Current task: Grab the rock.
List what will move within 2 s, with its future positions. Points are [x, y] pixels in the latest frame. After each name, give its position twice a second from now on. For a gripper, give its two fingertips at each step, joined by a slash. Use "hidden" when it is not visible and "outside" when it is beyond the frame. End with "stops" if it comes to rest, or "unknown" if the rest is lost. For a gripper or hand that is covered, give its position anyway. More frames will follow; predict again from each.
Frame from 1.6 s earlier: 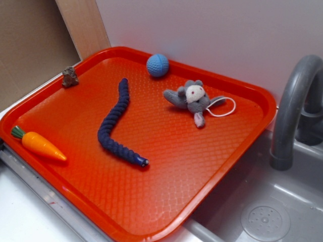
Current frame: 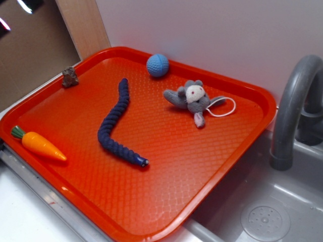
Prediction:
brown rock: [70, 77] [70, 77] [70, 77] [65, 72] [56, 63]
robot's right gripper: outside/[23, 1] [33, 52]/[59, 32] [49, 79]/[76, 64] [56, 83]/[78, 73] [47, 68]/[68, 58]

